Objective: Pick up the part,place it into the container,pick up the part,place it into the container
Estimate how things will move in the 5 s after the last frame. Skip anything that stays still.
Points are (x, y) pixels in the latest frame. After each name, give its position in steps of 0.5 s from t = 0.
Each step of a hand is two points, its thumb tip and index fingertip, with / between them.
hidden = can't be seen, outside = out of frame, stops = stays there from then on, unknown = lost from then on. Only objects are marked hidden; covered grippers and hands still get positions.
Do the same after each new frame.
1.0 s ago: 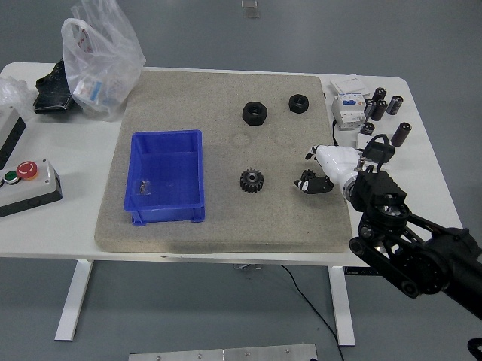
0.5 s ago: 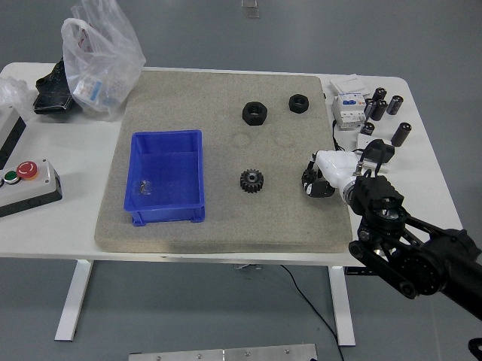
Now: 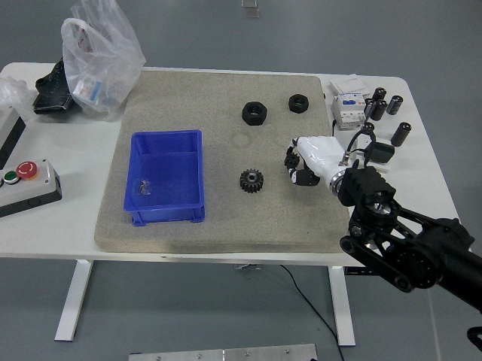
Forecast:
small black gear: (291, 161) (185, 166) (171, 184) (141, 201) stops
large black gear: (252, 180) hidden hidden (252, 180) (252, 180) (252, 180) (251, 179) (240, 174) (182, 168) (155, 181) (153, 182)
white and black robot hand: (290, 170)/(288, 153) (188, 178)/(178, 156) (174, 187)/(157, 161) (198, 152)/(185, 133) (252, 181)/(262, 140) (239, 201)/(251, 157) (239, 197)/(247, 167) (235, 186)/(238, 161) (182, 186)/(177, 154) (166, 191)/(155, 151) (188, 173)/(183, 127)

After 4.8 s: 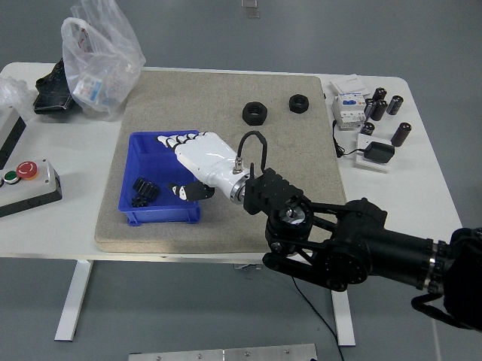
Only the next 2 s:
large black gear: (146, 189) (163, 171) stops
white and black robot hand: (170, 186)/(157, 138) (215, 155)/(223, 110) (315, 157)/(301, 121) (365, 139)/(332, 121) (394, 120)/(347, 118)

